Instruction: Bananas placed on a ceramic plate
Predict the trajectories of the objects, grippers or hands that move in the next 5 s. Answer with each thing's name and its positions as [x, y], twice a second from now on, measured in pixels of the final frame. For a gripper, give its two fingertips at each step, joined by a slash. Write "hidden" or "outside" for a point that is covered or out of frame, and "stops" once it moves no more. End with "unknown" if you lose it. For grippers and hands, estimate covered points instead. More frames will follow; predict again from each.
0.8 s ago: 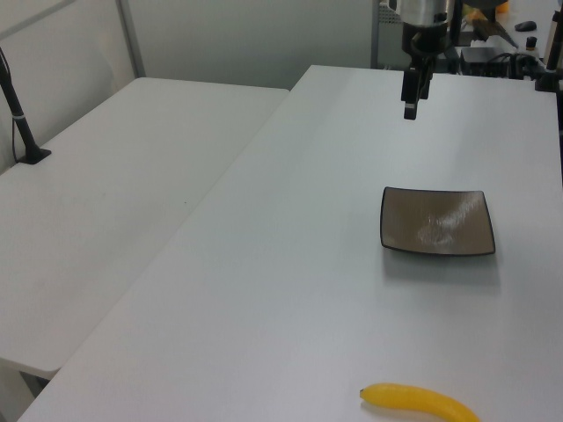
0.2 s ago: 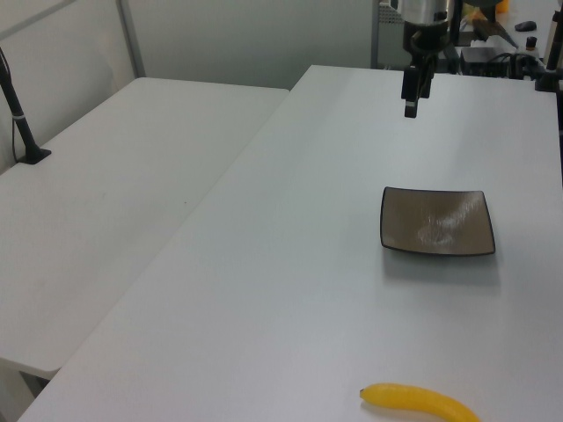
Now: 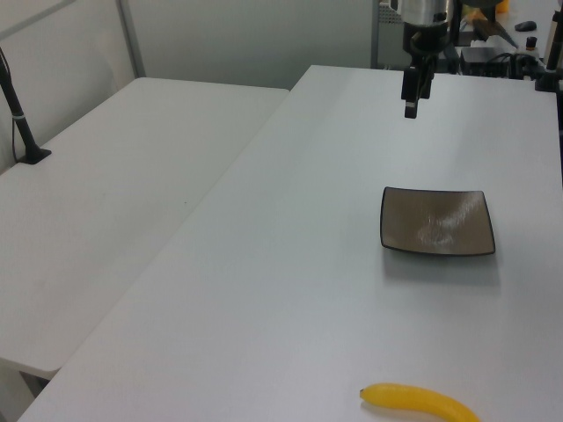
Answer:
yellow banana: [424, 405] [424, 405] [424, 405] [424, 405] [424, 405] [424, 405] [424, 405] [424, 405] [424, 405] [421, 408] [425, 394]
gripper: [424, 100]/[411, 118] [423, 102]/[411, 120] [423, 104]/[411, 122] [424, 103]/[412, 121] [424, 114]/[415, 134] [414, 164]/[408, 187] [415, 221]/[406, 250] [432, 304]/[420, 338] [444, 376]/[431, 416] [435, 402]/outside [428, 405]/[423, 419]

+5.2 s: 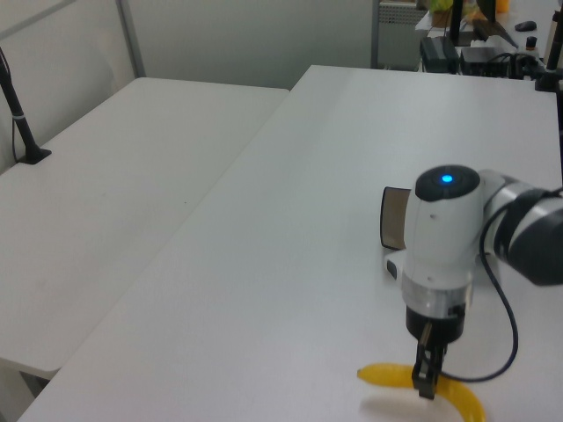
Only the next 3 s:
yellow banana: [428, 387] [451, 310] [443, 221] [438, 199] [435, 229] [440, 221] [437, 228]
gripper: [431, 384]/[426, 398] [453, 304]/[453, 317] [446, 221]/[446, 232] [442, 189]/[441, 203] [442, 150]/[437, 177] [420, 113]/[407, 135] [412, 104]/[397, 119]

